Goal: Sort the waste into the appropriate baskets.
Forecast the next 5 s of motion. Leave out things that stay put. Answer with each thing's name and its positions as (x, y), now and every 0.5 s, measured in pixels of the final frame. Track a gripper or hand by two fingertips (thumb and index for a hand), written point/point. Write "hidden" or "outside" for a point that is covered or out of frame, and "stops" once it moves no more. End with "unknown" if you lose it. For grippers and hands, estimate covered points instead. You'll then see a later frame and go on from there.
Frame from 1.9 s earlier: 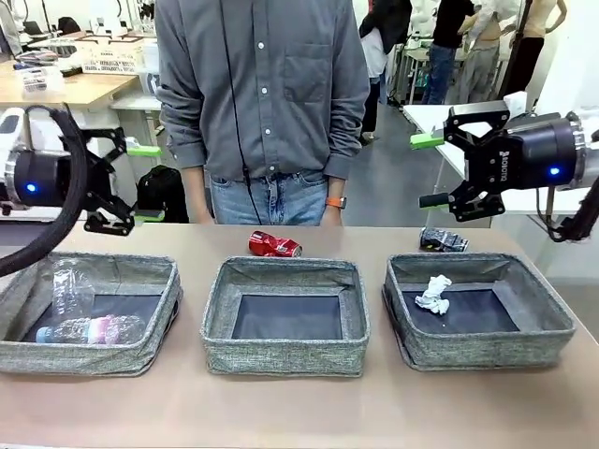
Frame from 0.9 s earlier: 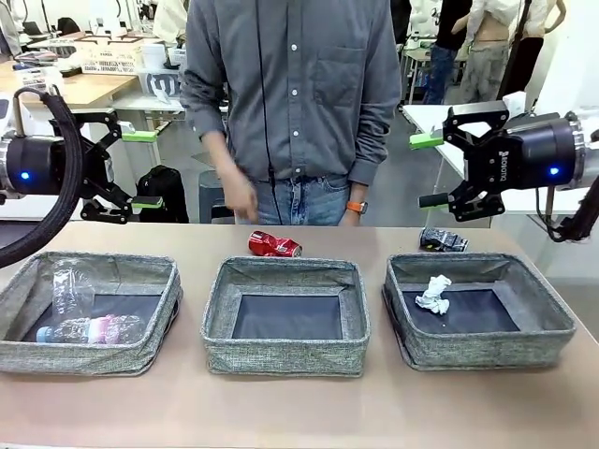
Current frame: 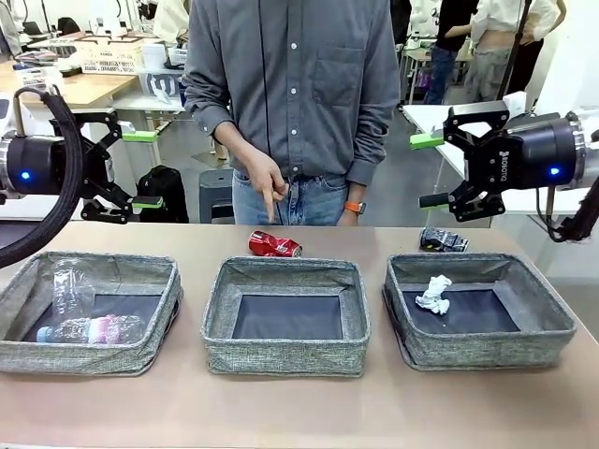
robot's left gripper: (157, 142)/(163, 200) (157, 142)/(163, 200) (201, 153)/(178, 190) (244, 176)/(209, 187) (244, 176)/(209, 187) (244, 184)/(209, 188) (246, 198)/(225, 185) (249, 205)/(247, 182) (260, 206)/(260, 182) (272, 209)/(279, 182) (268, 232)/(279, 207)

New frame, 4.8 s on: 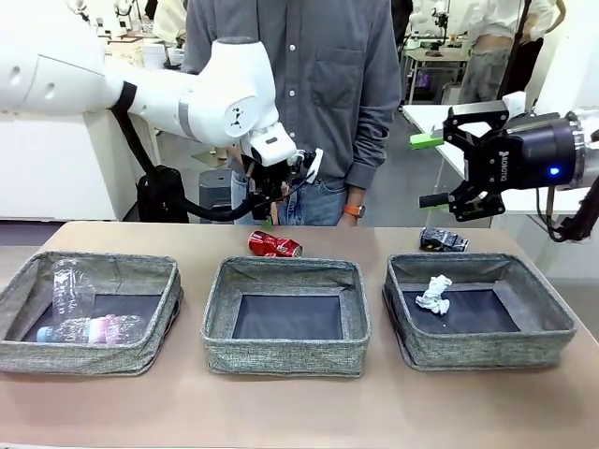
crushed red soda can: (274, 246) (274, 246) (274, 246) (274, 246) (274, 246) (273, 247) (273, 247) (280, 205) (283, 181) (281, 177) (278, 172)
hand on the left: (285, 199)/(277, 226) outside outside outside outside outside outside (257, 200)/(261, 222) (247, 206)/(250, 226) (230, 215)/(230, 233) (214, 224)/(211, 240)
hand on the right: (335, 239)/(339, 254) (335, 239)/(339, 254) (335, 239)/(339, 254) (335, 239)/(339, 254) (335, 239)/(339, 254) (335, 239)/(339, 254) (334, 238)/(338, 253) (332, 237)/(336, 252) (328, 236)/(332, 251) (322, 235)/(327, 250) (317, 234)/(321, 249)
robot's left gripper: (269, 225)/(280, 200) (269, 242)/(283, 218) (273, 243)/(288, 219) (273, 251)/(288, 229) (275, 262)/(287, 244) (275, 260)/(285, 246) (275, 259)/(284, 247) (284, 215)/(290, 201) (276, 180)/(279, 168) (286, 185)/(289, 172) (291, 175)/(285, 166)

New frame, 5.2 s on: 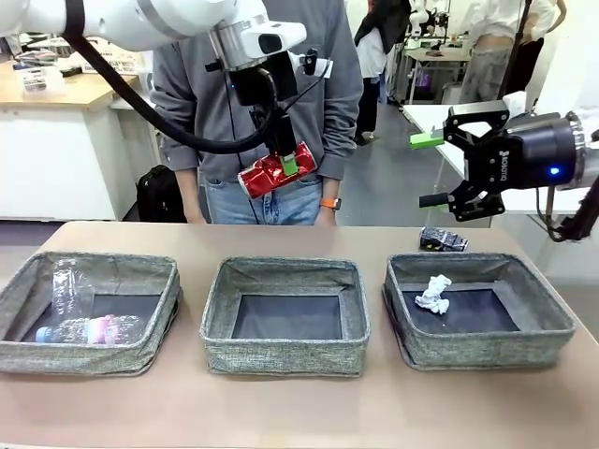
crushed red soda can: (277, 170) (276, 171) (272, 172) (281, 156) (270, 125) (241, 77) (244, 48) (260, 40) (276, 33) (283, 30) (283, 30)
hand on the left: (207, 228)/(203, 242) (224, 228)/(220, 242) (236, 228)/(231, 242) (237, 228)/(232, 242) (236, 227)/(232, 242) (236, 228)/(231, 242) (235, 228)/(231, 242) (235, 229)/(230, 243) (234, 229)/(230, 243) (252, 224)/(240, 244) (281, 214)/(259, 245)
hand on the right: (314, 234)/(319, 249) (326, 236)/(330, 251) (335, 237)/(338, 252) stops
robot's left gripper: (291, 175)/(285, 166) (291, 175)/(285, 166) (286, 182)/(276, 174) (310, 154)/(282, 149) (307, 133)/(269, 121) (264, 72)/(222, 62) (307, 31)/(265, 35) (318, 27)/(277, 35) stops

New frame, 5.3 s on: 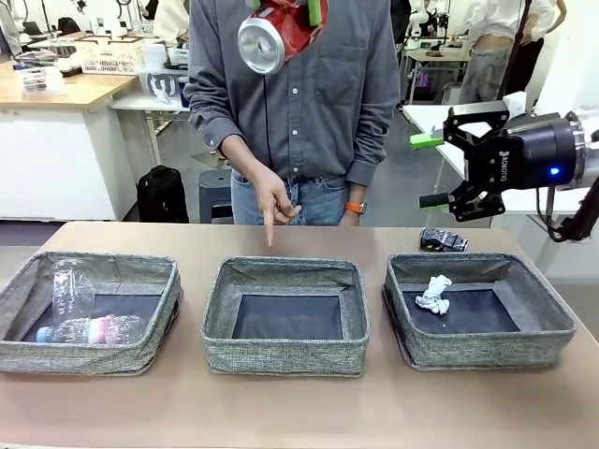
crushed red soda can: (283, 30) (291, 118) (299, 205) (271, 301) (268, 287) (275, 295) (278, 311) stops
hand on the left: (299, 209)/(270, 246) (298, 208)/(270, 245) (297, 208)/(270, 244) (297, 208)/(270, 243) (295, 208)/(269, 243) (294, 208)/(268, 243) (292, 207)/(266, 241) (282, 208)/(258, 240) (248, 218)/(233, 241) (213, 228)/(209, 242) (214, 230)/(209, 243)
hand on the right: (337, 237)/(341, 252) (337, 237)/(340, 252) (336, 237)/(340, 252) (336, 236)/(340, 251) (335, 236)/(339, 251) (335, 236)/(339, 251) (334, 235)/(338, 250) (331, 234)/(334, 249) (322, 233)/(326, 248) (314, 231)/(318, 246) (316, 234)/(321, 249)
robot's left gripper: (317, 29)/(275, 36) (320, 40)/(279, 47) (335, 166)/(300, 170) (297, 293)/(267, 296) (287, 276)/(258, 279) (299, 267)/(262, 271) (307, 254)/(259, 260) (318, 220)/(265, 229) (249, 128)/(218, 172) (92, 102)/(113, 174) (132, 126)/(137, 190)

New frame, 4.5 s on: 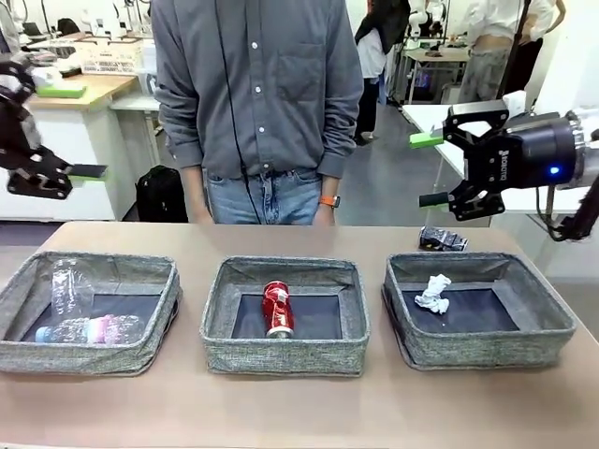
hand on the left: (213, 228)/(209, 242) (214, 230)/(209, 243) (227, 229)/(223, 243) (243, 227)/(238, 242) (242, 228)/(238, 242) (239, 228)/(234, 242) stops
hand on the right: (314, 231)/(318, 246) (316, 234)/(321, 249) (326, 233)/(329, 248) (342, 218)/(346, 233) (374, 172)/(384, 183) (397, 192)/(420, 203) (396, 194)/(421, 208) (394, 194)/(422, 212) stops
robot's left gripper: (92, 102)/(113, 174) (132, 126)/(137, 190) stops
robot's right gripper: (419, 202)/(410, 144) (419, 201)/(410, 143) (419, 201)/(410, 143) (419, 201)/(410, 143) (419, 201)/(410, 143) (419, 201)/(410, 143) (422, 228)/(399, 182) (500, 245)/(456, 246) (551, 216)/(504, 236) (521, 206)/(496, 229) (494, 197)/(471, 218)

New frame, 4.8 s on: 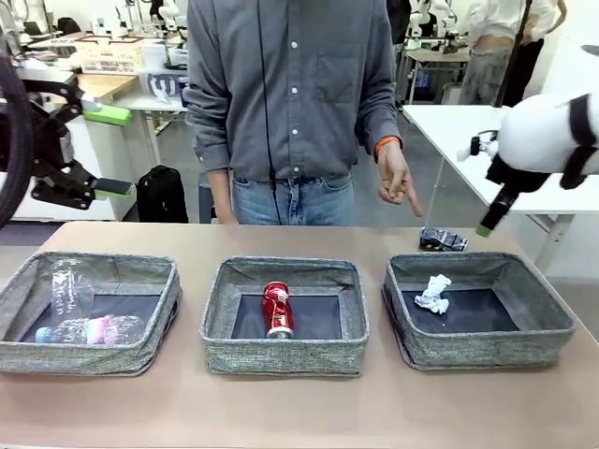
crushed black can: (443, 240) (443, 240) (443, 240) (443, 240) (443, 240) (443, 240) (445, 239) (446, 239) (448, 235) (487, 172) (501, 178)
hand on the left: (238, 228)/(233, 242) (237, 229)/(232, 243) (237, 229)/(232, 243) (237, 230)/(232, 244) (237, 230)/(233, 244) (239, 230)/(234, 244) (239, 230)/(234, 244) (238, 230)/(233, 244) (237, 230)/(232, 244) (234, 229)/(229, 243) (217, 229)/(212, 243)
hand on the right: (392, 195)/(420, 215) (391, 197)/(420, 217) (391, 198)/(419, 219) (392, 199)/(419, 219) (393, 199)/(419, 220) (393, 199)/(419, 220) (392, 198)/(419, 219) (391, 198)/(418, 219) (390, 197)/(417, 219) (358, 196)/(367, 206) (339, 234)/(344, 248)
robot's right gripper: (499, 205)/(482, 228) (491, 199)/(468, 220) (474, 202)/(457, 220) (463, 220)/(450, 237) (455, 229)/(443, 245) (450, 230)/(439, 245) (444, 238)/(439, 246) (442, 242)/(442, 242) (446, 228)/(442, 236) (489, 172)/(479, 180) (500, 178)/(487, 186)

